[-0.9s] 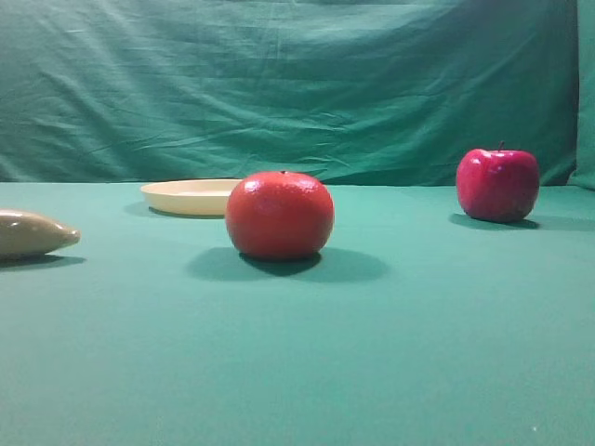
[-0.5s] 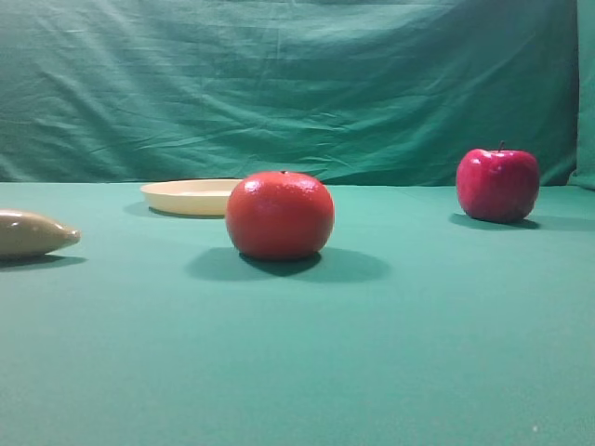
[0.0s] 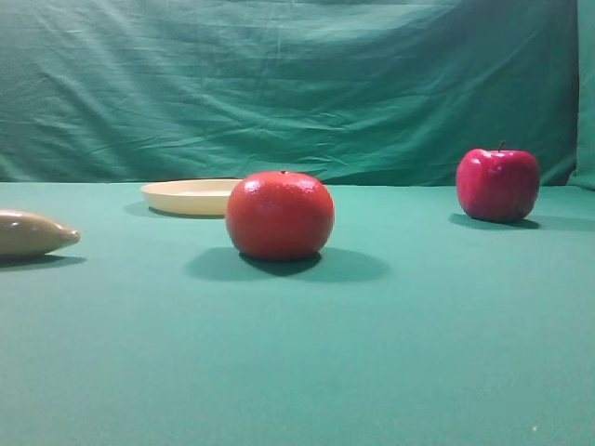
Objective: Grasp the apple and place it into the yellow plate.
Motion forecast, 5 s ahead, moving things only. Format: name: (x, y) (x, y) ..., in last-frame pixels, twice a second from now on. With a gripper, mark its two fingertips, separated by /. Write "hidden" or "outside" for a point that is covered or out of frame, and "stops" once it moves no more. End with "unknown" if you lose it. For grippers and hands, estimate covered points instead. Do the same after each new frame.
red apple: (497, 185) (497, 185) (497, 185) (497, 185) (497, 185) (497, 185) (497, 185) (497, 185) (496, 185) (452, 146) (326, 86)
black robot gripper: outside outside outside outside outside outside outside (445, 109)/(524, 107) (450, 161)/(529, 154) (411, 153)/(488, 146) (287, 91)/(359, 87)

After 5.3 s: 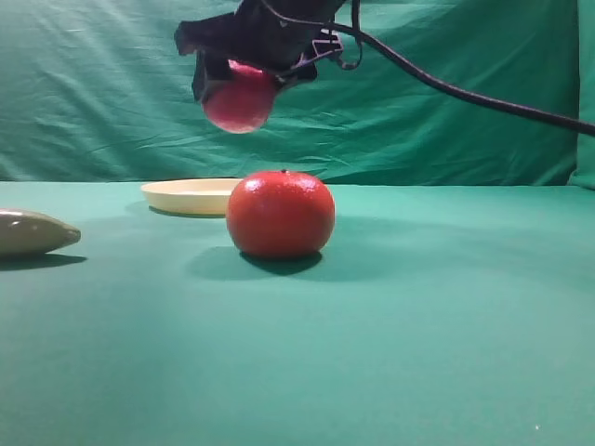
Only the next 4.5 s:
red apple: (239, 97) (233, 164) (216, 166) (204, 167) stops
black robot gripper: (200, 102)/(271, 95) (186, 125)/(265, 118) outside outside outside outside outside outside outside outside

